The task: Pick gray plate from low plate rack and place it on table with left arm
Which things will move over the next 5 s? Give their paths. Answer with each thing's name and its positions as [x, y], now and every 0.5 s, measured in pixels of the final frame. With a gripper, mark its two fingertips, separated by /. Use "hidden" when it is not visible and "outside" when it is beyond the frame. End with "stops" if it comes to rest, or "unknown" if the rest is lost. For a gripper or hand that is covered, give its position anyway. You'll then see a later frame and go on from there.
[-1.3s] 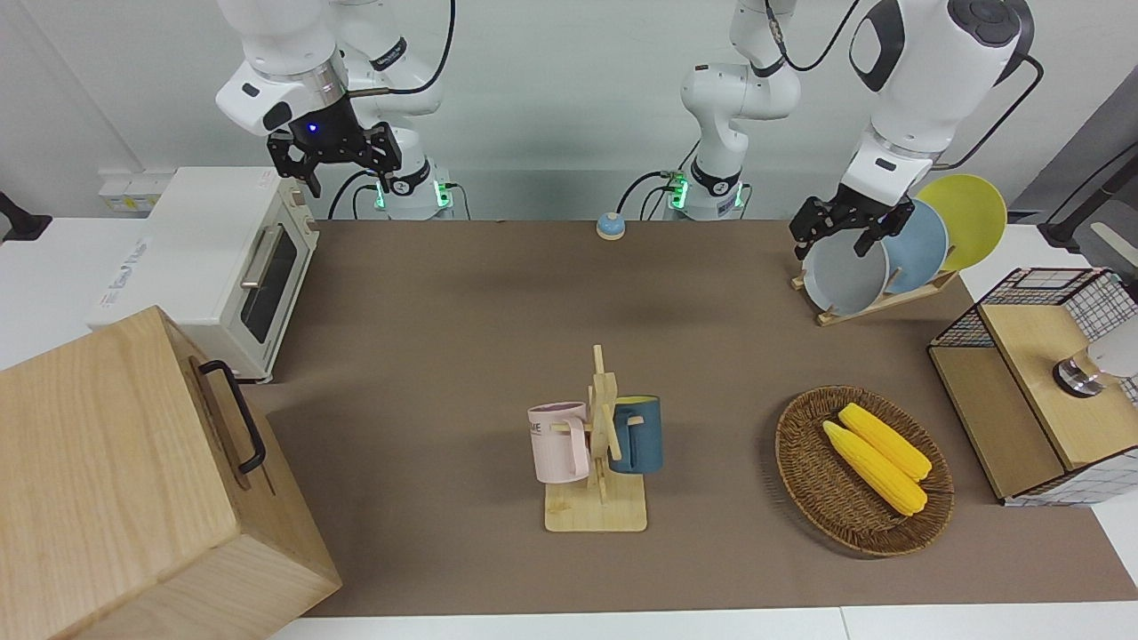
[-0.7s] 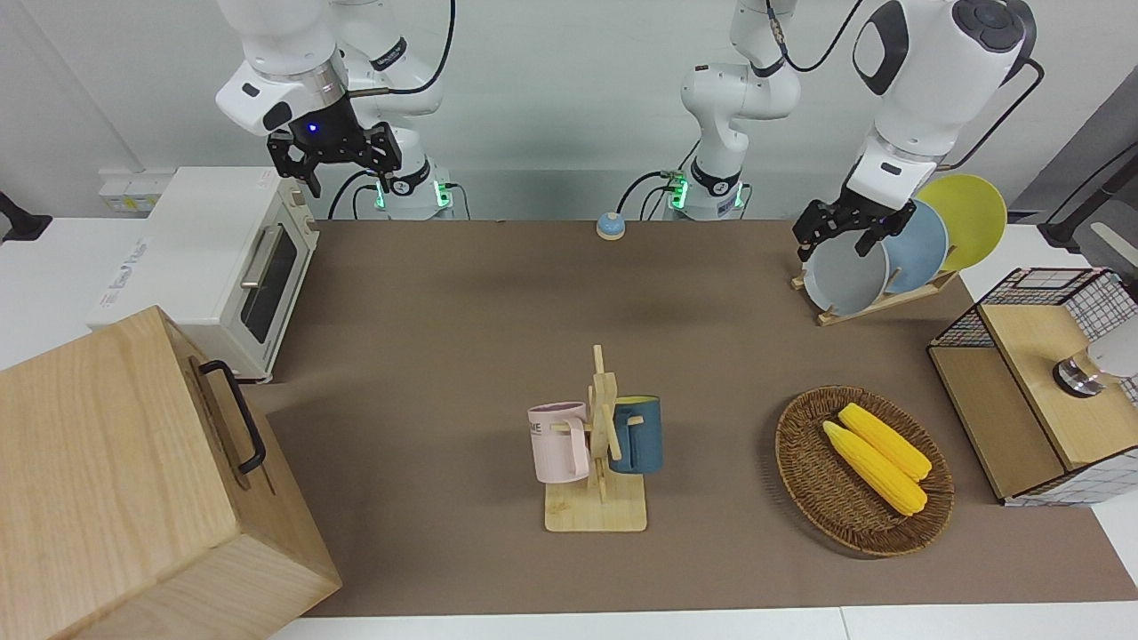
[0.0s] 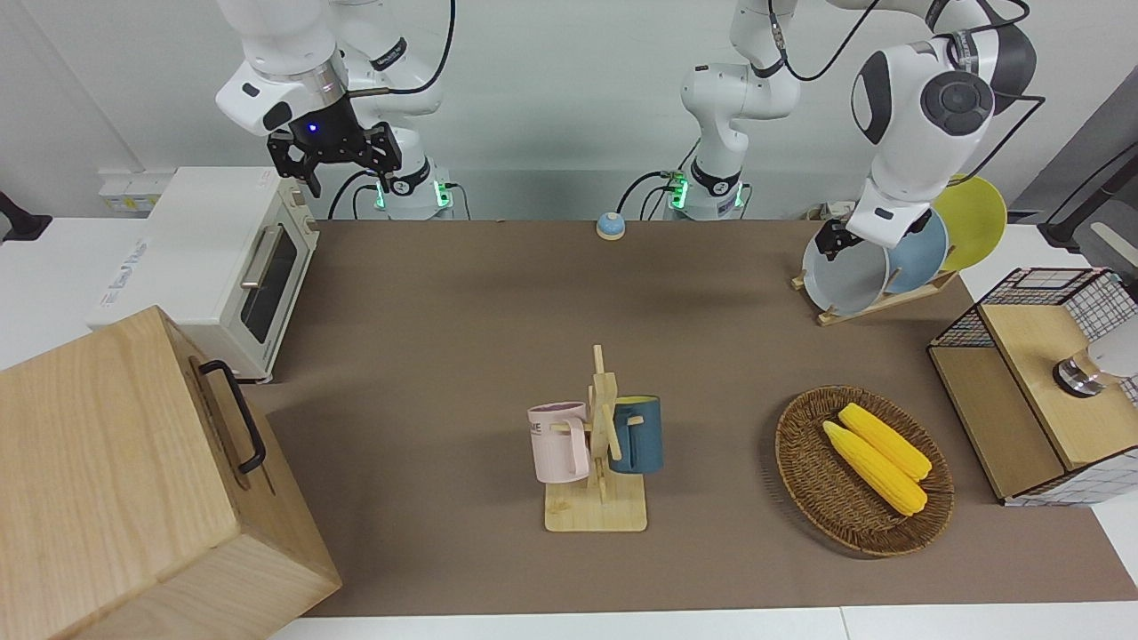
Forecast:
gray plate: [845, 272] [845, 272] [845, 272] [845, 272] [849, 268] [852, 262] [841, 258] [807, 262] [771, 270] [734, 278] [716, 288]
right gripper: [822, 251]/[836, 258] [836, 248]/[833, 259] [844, 252]/[835, 262] [848, 258]/[840, 265] [853, 254]/[845, 261] [857, 249]/[850, 255] [851, 240]/[844, 246] [823, 237]/[818, 243] [789, 244]/[787, 251] [756, 250]/[755, 259] [745, 256]/[745, 266]

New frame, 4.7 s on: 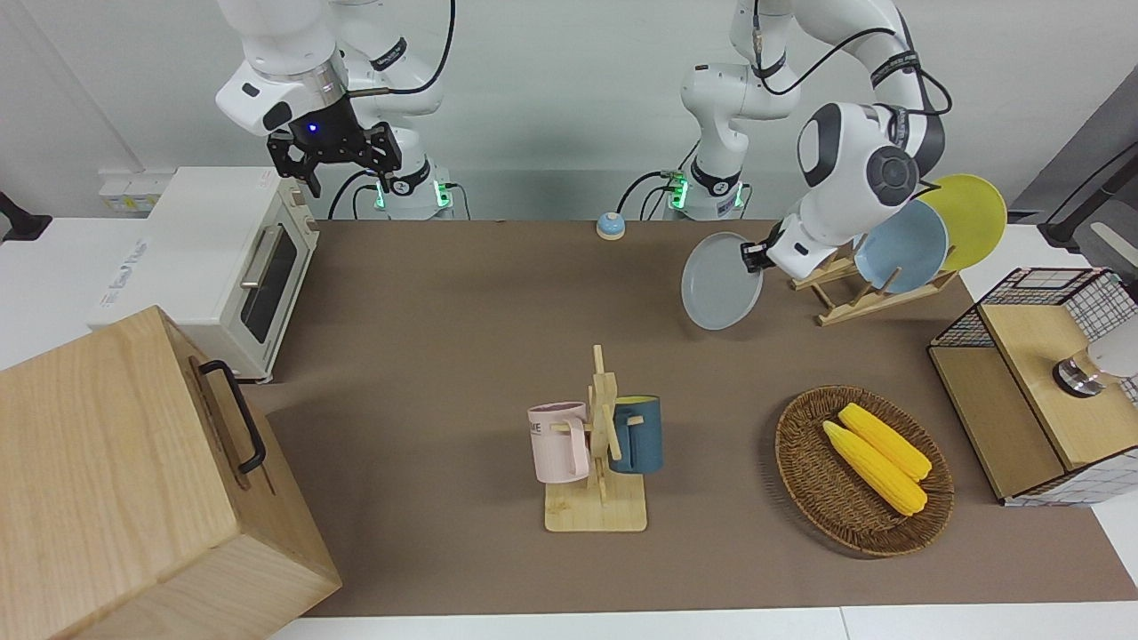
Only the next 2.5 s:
gray plate: [722, 281] [713, 292] [705, 302] [699, 309] stops
right gripper: [745, 252]/[745, 261] [745, 257]/[746, 268] [745, 262]/[746, 275] [757, 266]/[769, 277] [792, 271]/[834, 271] [811, 274]/[870, 268]

